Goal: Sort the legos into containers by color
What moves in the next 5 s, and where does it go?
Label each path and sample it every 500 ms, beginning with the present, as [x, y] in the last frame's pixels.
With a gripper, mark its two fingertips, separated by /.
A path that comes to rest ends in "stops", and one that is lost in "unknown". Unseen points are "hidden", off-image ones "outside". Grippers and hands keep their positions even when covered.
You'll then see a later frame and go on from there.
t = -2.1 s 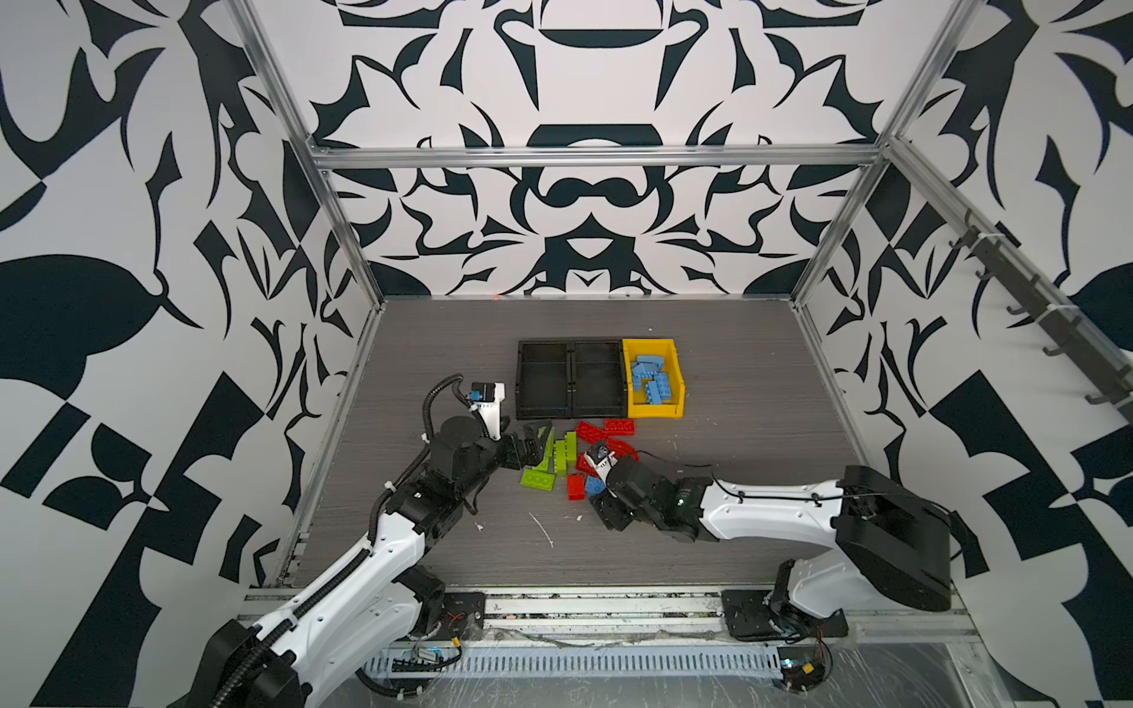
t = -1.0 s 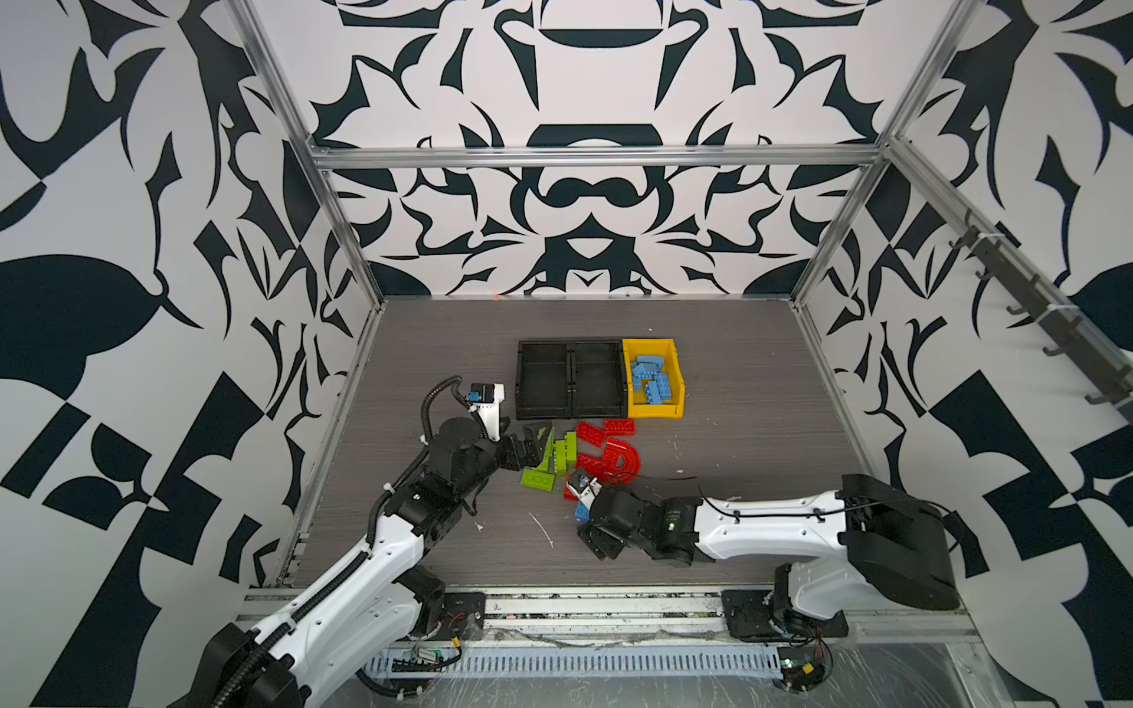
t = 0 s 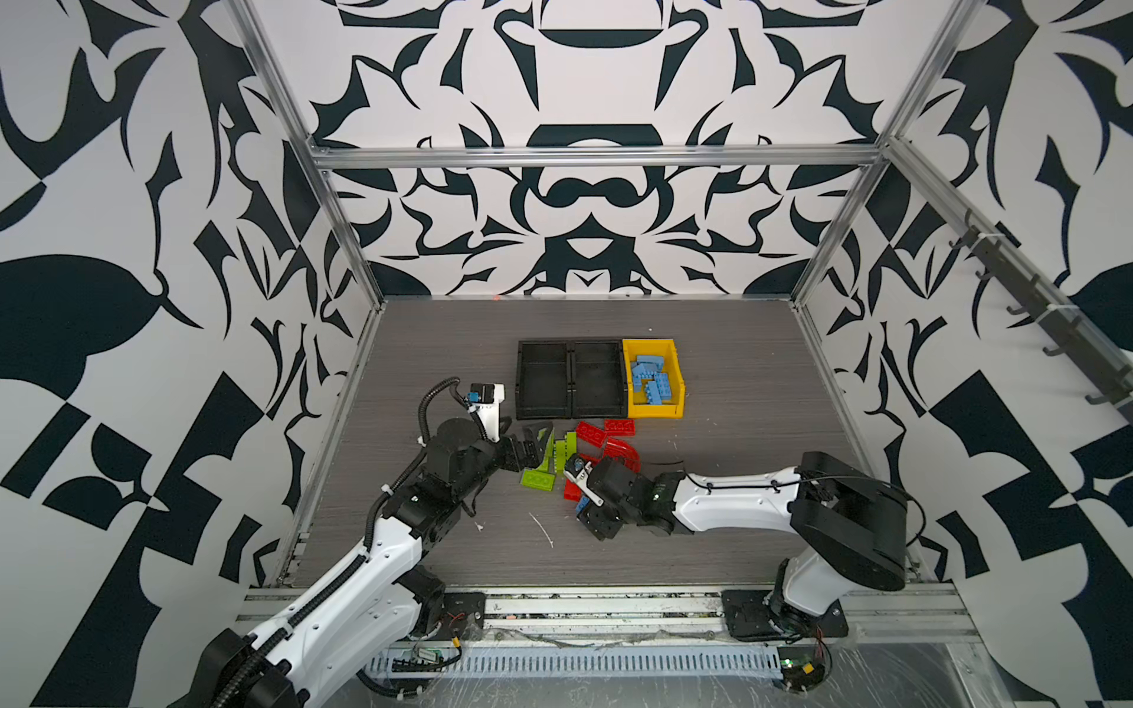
blue lego brick: [584, 504] [593, 492] [628, 435] [653, 380] [644, 370] stops
right gripper: [577, 513]/[591, 496] [591, 503]/[602, 485] [625, 445]/[639, 430] [646, 383]/[661, 375] [637, 372]/[652, 365] [639, 373]/[655, 365] [632, 385]/[651, 375] [595, 495]/[611, 475] [574, 506]/[592, 485] [558, 505]/[582, 486] [556, 497]/[583, 483]

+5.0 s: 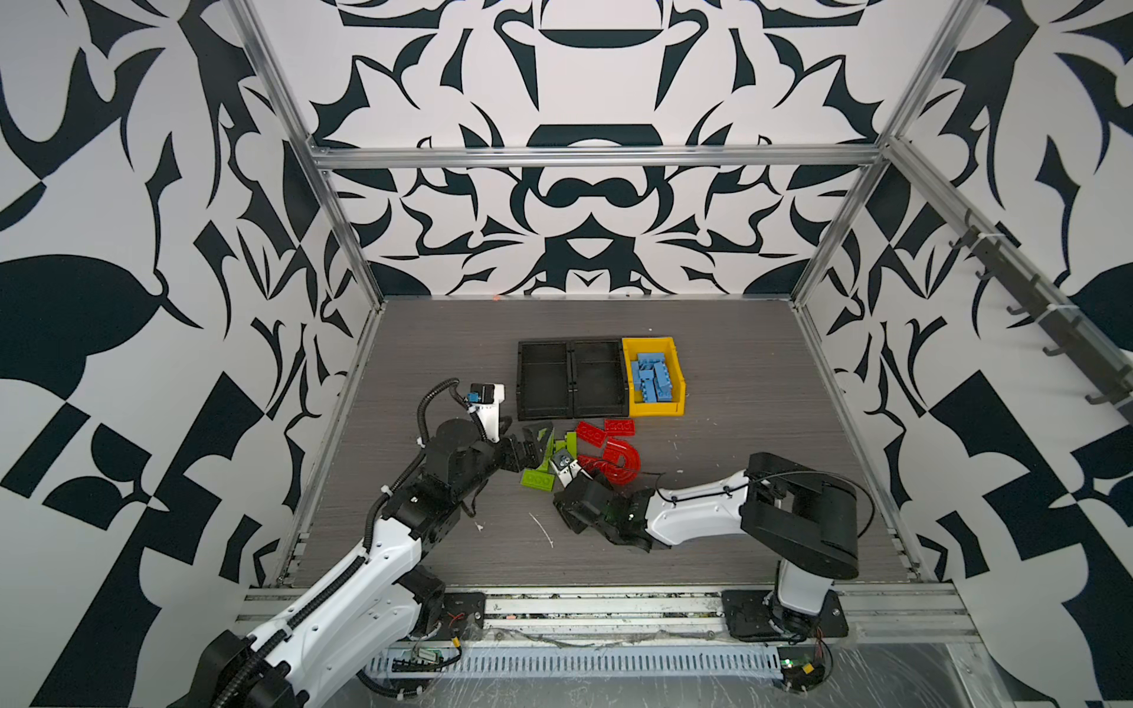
small red lego brick: hidden [575, 485] [575, 485] [590, 460] [599, 402] [597, 375] [595, 377] [589, 386] stops
right gripper: [556, 497]/[582, 483] [566, 496]/[585, 483] [570, 494]/[586, 482] [584, 466]/[600, 455] [595, 411]/[608, 398] [593, 384]/[606, 371] [591, 386]/[607, 372] [588, 398]/[609, 384] [621, 458]/[637, 444] stops

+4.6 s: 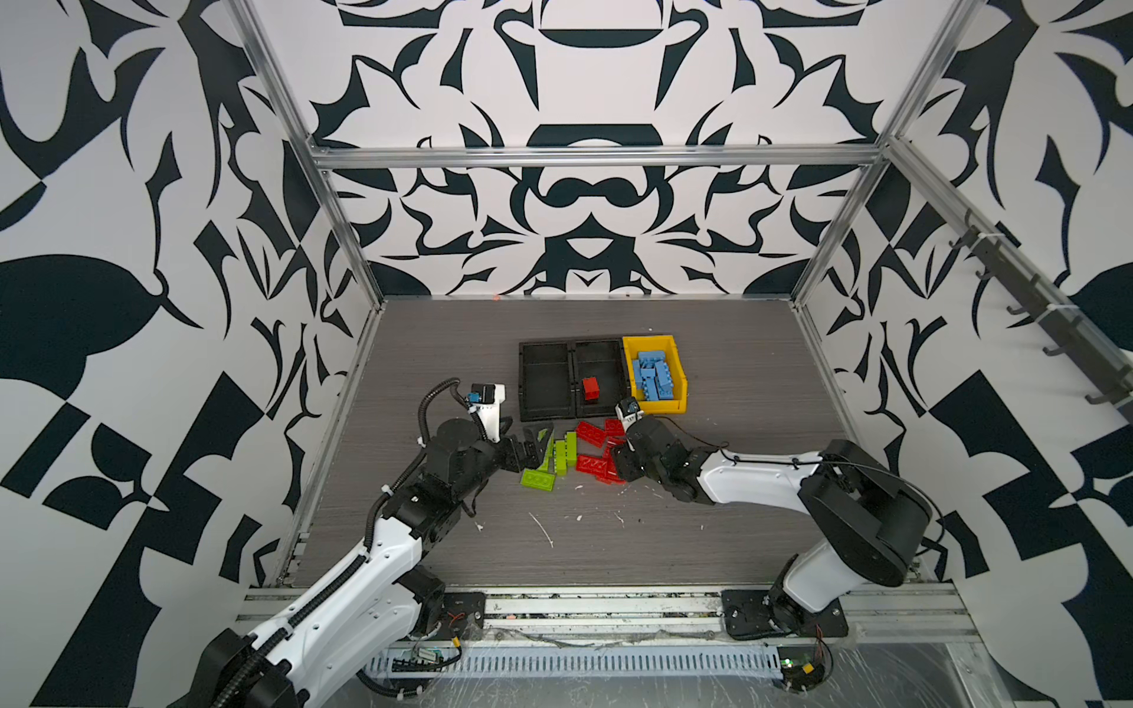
red lego arch: [618, 460] [621, 459] [624, 459] [621, 458] [626, 455] [639, 457] [653, 458] stops
long red lego brick: [591, 466] [595, 461] [599, 456] [598, 453] [601, 450] [612, 454] [623, 459] [619, 460] stops
right gripper: [614, 460]/[632, 444] [621, 463]/[637, 447] [627, 465]/[642, 451] [611, 458]/[628, 444] [615, 455]/[631, 443] [634, 458]/[650, 446] [654, 461]/[670, 449] [640, 453]/[658, 442] [658, 451]/[674, 441] [651, 451]/[669, 440] [641, 450]/[660, 438]

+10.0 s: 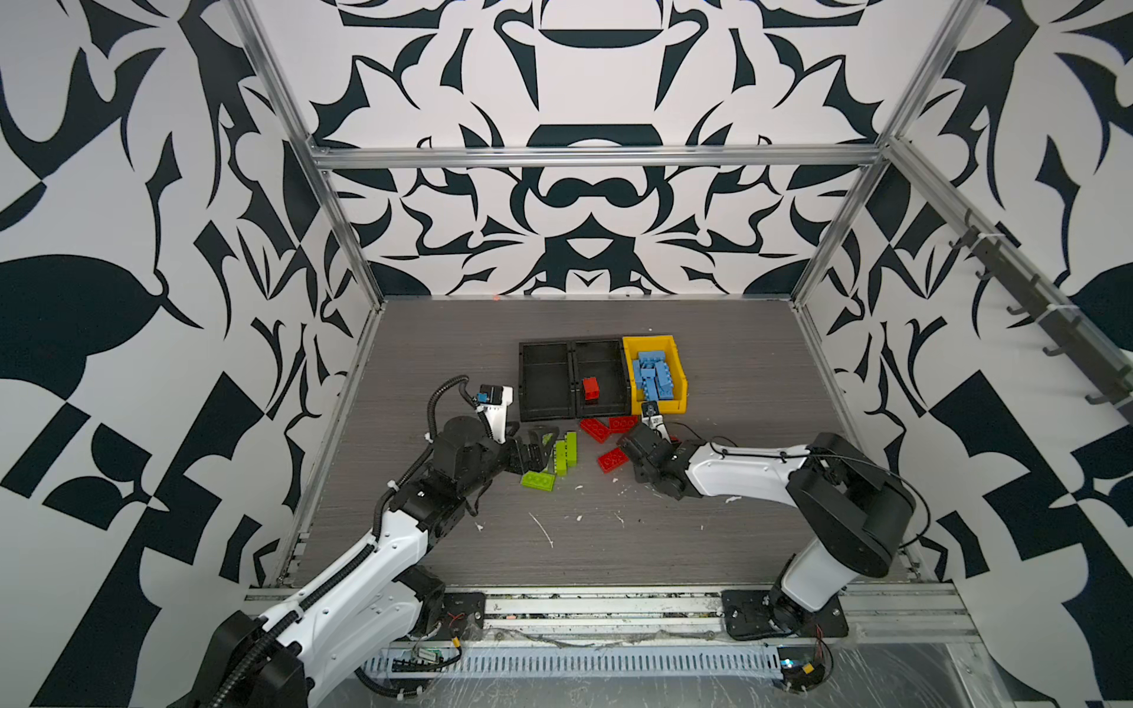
red lego arch: [664, 451] hidden hidden [601, 380] stops
right gripper: [623, 446]/[648, 437] [635, 448]/[651, 437] [622, 426]/[636, 415] [592, 389]/[607, 376] [588, 385]/[604, 372] [589, 403]/[610, 388] [593, 452]/[614, 437] [595, 476]/[618, 460] [593, 469]/[619, 456] [593, 466]/[618, 453] [597, 447]/[615, 436]

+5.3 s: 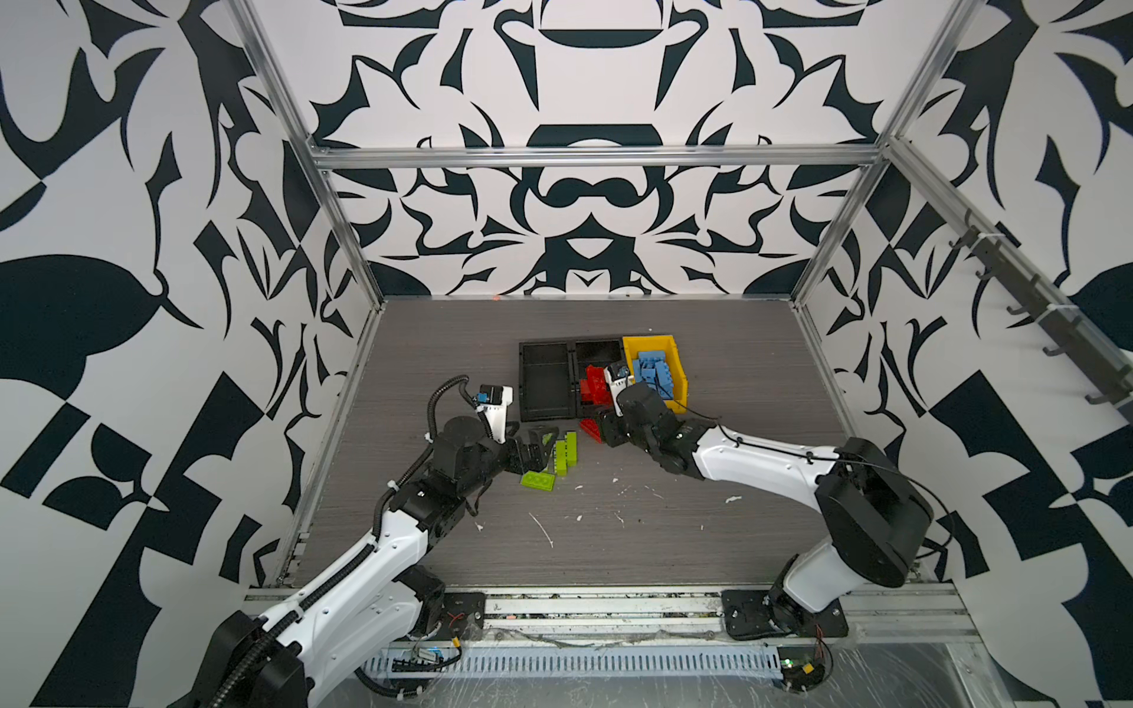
long red lego brick: hidden [621, 425] [621, 425] [621, 425] [621, 425] [621, 423] hidden hidden hidden [602, 402] [593, 375]
right gripper: [598, 419]/[614, 409] [591, 393]/[607, 382] [589, 388]/[610, 376] [596, 403]/[617, 390] [608, 434]/[629, 422] [607, 436]/[628, 424] [601, 430]/[624, 419] [606, 429]/[624, 419] [603, 428]/[620, 417] [589, 407]/[607, 397] [581, 372]/[600, 363]

